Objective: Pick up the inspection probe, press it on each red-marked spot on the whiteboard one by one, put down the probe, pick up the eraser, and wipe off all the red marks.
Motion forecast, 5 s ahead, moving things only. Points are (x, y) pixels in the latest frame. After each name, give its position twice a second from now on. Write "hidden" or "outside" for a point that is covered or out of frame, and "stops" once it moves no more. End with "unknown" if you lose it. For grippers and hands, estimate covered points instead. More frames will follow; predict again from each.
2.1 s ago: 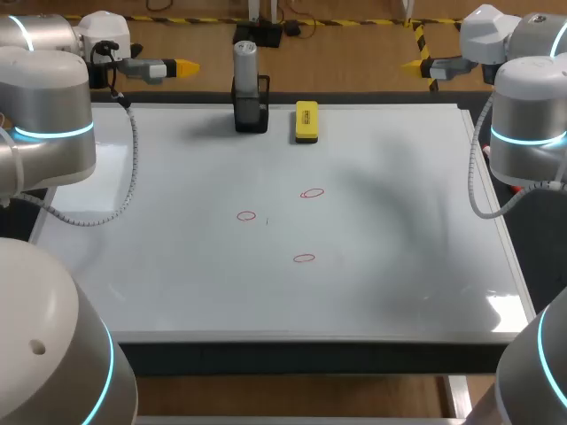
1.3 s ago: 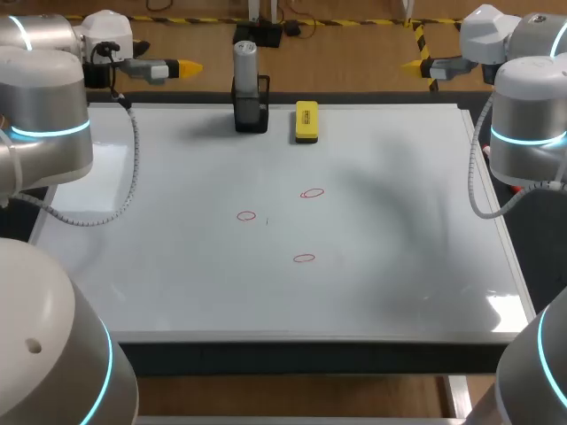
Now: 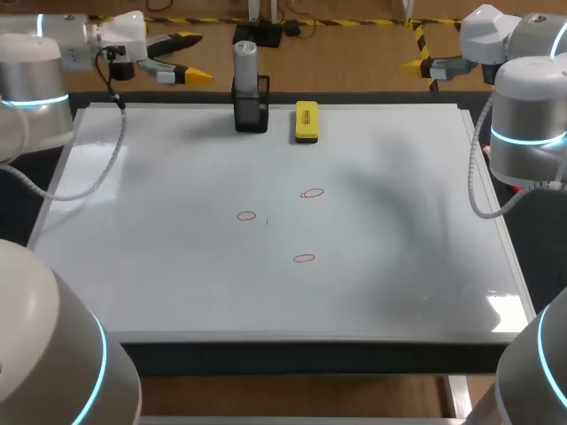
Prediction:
gray inspection probe: (247, 83) (247, 83) (247, 83) (247, 83) (247, 83) (247, 83) (246, 80) (248, 70) (246, 56) (233, 47) (208, 49)
robot's left gripper: (206, 55) (220, 52) (238, 53) (252, 56) (259, 58) (256, 60) (255, 55) (257, 43) (255, 27) (251, 9) (229, 0)

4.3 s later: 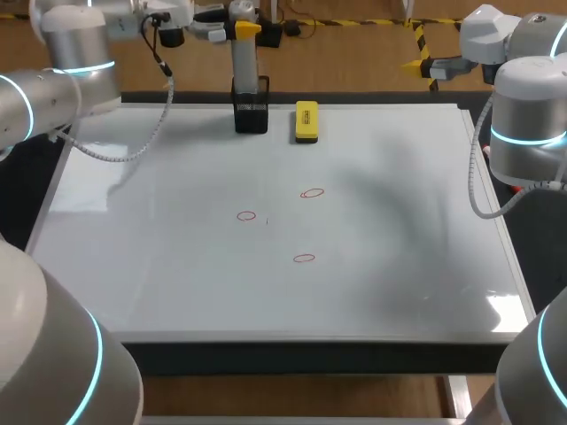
gray inspection probe: (244, 46) (218, 48) (193, 50) (166, 63) (145, 82) (138, 91) stops
robot's left gripper: (253, 17) (242, 1) (203, 10) (170, 33) (147, 53) (142, 59) stops
robot's right gripper: (430, 48) (430, 48) (430, 48) (430, 48) (430, 48) (430, 48) (430, 48) (408, 55) (375, 55) (351, 66) (347, 65)

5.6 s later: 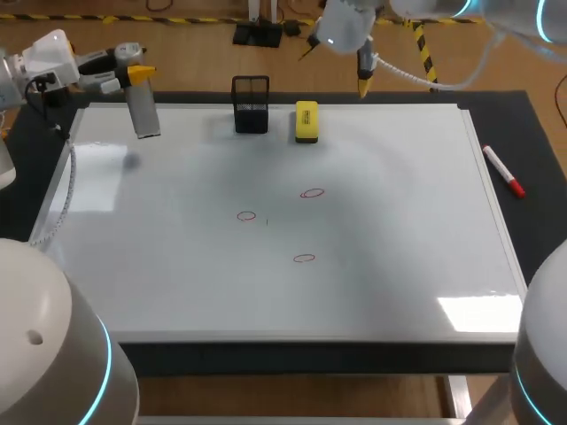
yellow whiteboard eraser: (307, 121) (307, 121) (307, 121) (307, 121) (309, 121) (317, 113) (352, 105) (397, 118) (421, 128) stops
robot's right gripper: (334, 76) (318, 95) (316, 107) (316, 117) (315, 120) (316, 110) (352, 101) (399, 114) (424, 128) stops

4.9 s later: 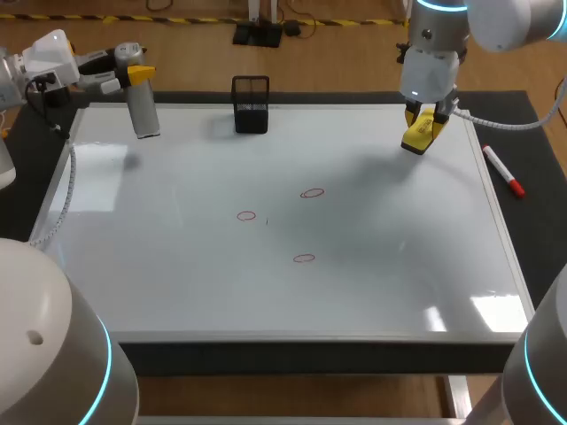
gray inspection probe: (138, 91) (152, 101) (180, 120) (209, 143) (225, 160) (238, 171) (244, 175) (243, 178) (243, 178) (243, 177) (212, 157)
robot's left gripper: (142, 59) (150, 65) (188, 88) (219, 118) (238, 137) (248, 145) (254, 149) (253, 153) (253, 154) (253, 153) (233, 133)

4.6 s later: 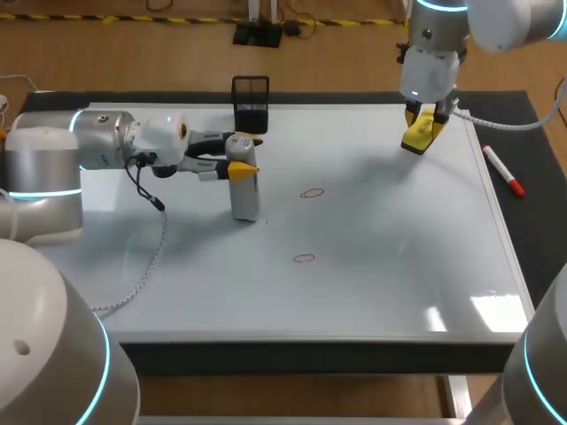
gray inspection probe: (243, 177) (205, 151) (167, 126) (143, 125) (128, 125) stops
yellow whiteboard eraser: (424, 130) (424, 130) (424, 130) (424, 130) (413, 133) (386, 140) (335, 159) (285, 179) (246, 197) (242, 202) (238, 208)
robot's left gripper: (253, 152) (224, 126) (172, 95) (133, 92) stops
robot's right gripper: (425, 128) (425, 128) (425, 128) (425, 128) (425, 128) (387, 138) (334, 154) (284, 178) (240, 197) (225, 208) (226, 213)

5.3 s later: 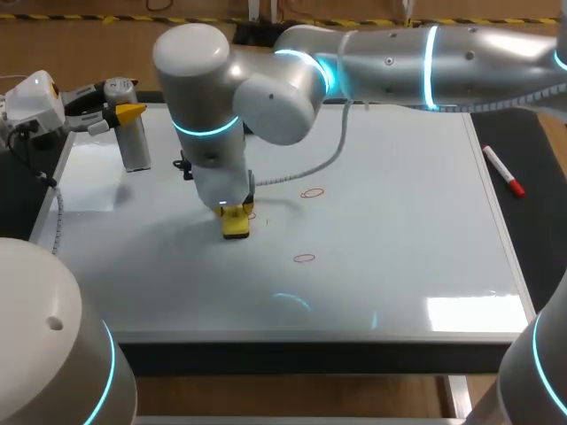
gray inspection probe: (128, 125) (128, 125) (128, 125) (128, 125) (128, 125) (128, 125) (128, 125) (146, 131) (175, 136) (232, 145) (278, 144)
yellow whiteboard eraser: (236, 212) (257, 206) (287, 189) (319, 171) (351, 152) (395, 150) (415, 149) stops
robot's left gripper: (132, 93) (132, 93) (132, 93) (132, 93) (132, 93) (132, 93) (132, 93) (134, 95) (180, 106) (241, 115) (291, 116)
robot's right gripper: (235, 212) (258, 205) (265, 198) (283, 170) (345, 146) (400, 148) (418, 148) stops

